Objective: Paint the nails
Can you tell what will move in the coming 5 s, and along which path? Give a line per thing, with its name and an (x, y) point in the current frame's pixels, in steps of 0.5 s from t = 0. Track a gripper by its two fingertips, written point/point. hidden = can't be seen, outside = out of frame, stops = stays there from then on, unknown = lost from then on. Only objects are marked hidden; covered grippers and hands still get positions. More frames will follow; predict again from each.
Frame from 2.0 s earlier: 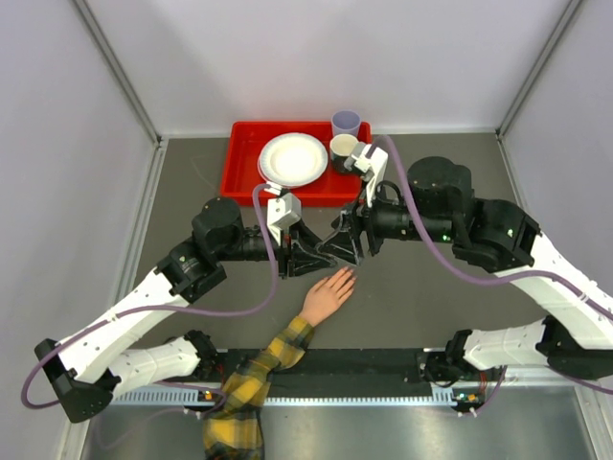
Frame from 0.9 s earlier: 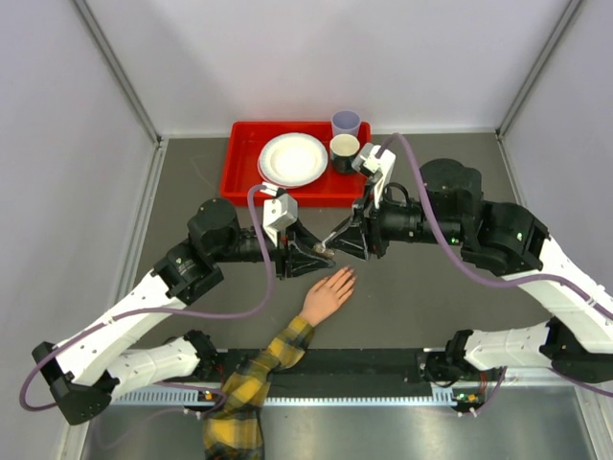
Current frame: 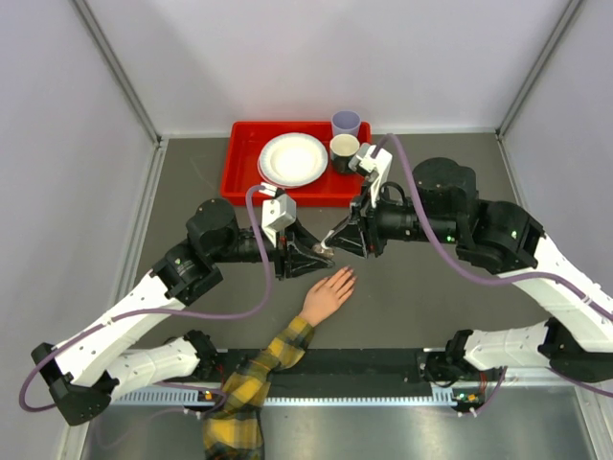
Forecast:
glass nail polish bottle: (324, 250) (323, 248) (323, 244) (315, 239) (302, 227) (304, 222) stops
white nail polish brush cap: (328, 239) (328, 234) (338, 224) (358, 219) (364, 250) (355, 265) (357, 272) stops
robot's left gripper: (334, 255)/(335, 263) (334, 252)/(335, 260) (332, 248)/(334, 256) (326, 243)/(329, 251) (308, 226)/(313, 233) (311, 222)/(316, 229) stops
robot's right gripper: (327, 239)/(330, 232) (327, 233)/(328, 232) (341, 218)/(342, 217) (359, 210)/(360, 209) (365, 247)/(367, 246) (356, 261)/(357, 260) (357, 273)/(358, 272) stops

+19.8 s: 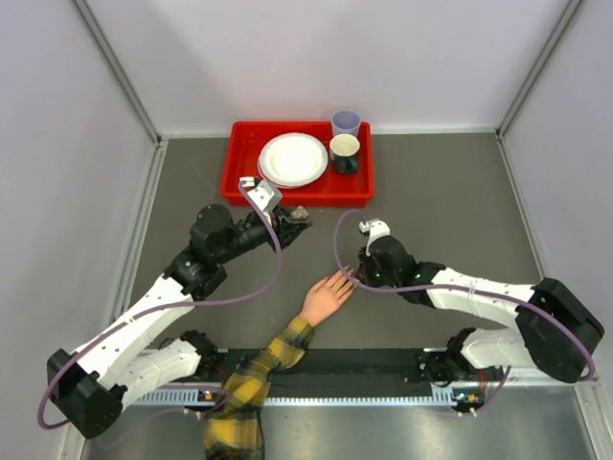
glass nail polish bottle: (300, 214) (308, 221) (318, 231) (326, 241) (324, 244) (324, 245) (323, 245) (323, 246) (322, 246) (318, 245) (304, 240)
white nail polish brush cap: (355, 278) (368, 270) (368, 247) (349, 217) (336, 222) (332, 226) (330, 227) (329, 229) (326, 234) (321, 234) hidden
robot's left gripper: (306, 215)/(311, 221) (307, 217)/(312, 223) (331, 238)/(333, 244) (334, 249)/(334, 256) (333, 251)/(333, 258) (333, 253)/(333, 260) (333, 252)/(333, 259) (333, 251)/(333, 258) (332, 252)/(332, 259) (329, 250)/(330, 257) (307, 236)/(311, 242)
robot's right gripper: (359, 273)/(361, 272) (364, 271)/(366, 270) (378, 239)/(379, 238) (351, 209)/(352, 208) (336, 219)/(337, 218) (332, 221)/(334, 220) (331, 223)/(333, 221) (331, 225)/(332, 224) (327, 232)/(328, 231) (323, 235)/(324, 234) (304, 224)/(305, 223)

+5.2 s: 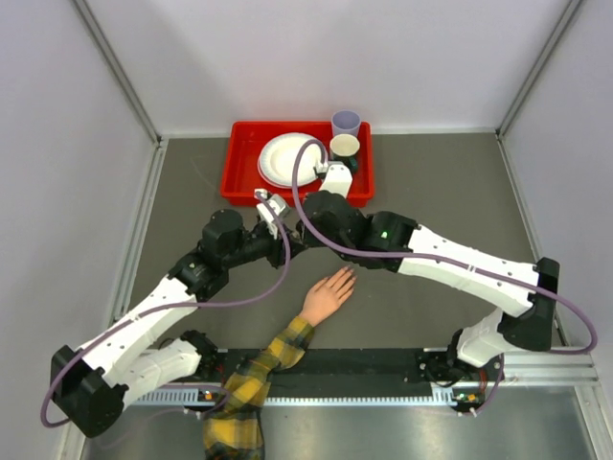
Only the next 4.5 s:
glass nail polish bottle: (296, 237) (311, 240) (319, 260) (321, 267) (316, 253) hidden hidden (317, 255) (314, 262) (318, 264)
white nail polish brush cap: hidden (315, 231) (324, 250) (319, 258) (314, 244) hidden hidden (315, 243) (313, 250) (312, 253)
robot's left gripper: (304, 239)/(308, 245) (318, 239)/(321, 246) (330, 268)/(329, 275) (329, 274)/(327, 280) (326, 258)/(326, 265) (301, 239)/(305, 244) (307, 234)/(310, 241) (329, 258)/(328, 264) (327, 269)/(324, 276) (328, 271)/(325, 278)
robot's right gripper: (300, 226)/(305, 226) (314, 223)/(343, 212) (323, 260)/(328, 239) (316, 260)/(316, 249) (313, 244)/(314, 241) (288, 223)/(291, 222) (287, 227)/(312, 220) (327, 247)/(336, 228) (314, 257)/(316, 244) (309, 253)/(309, 249)

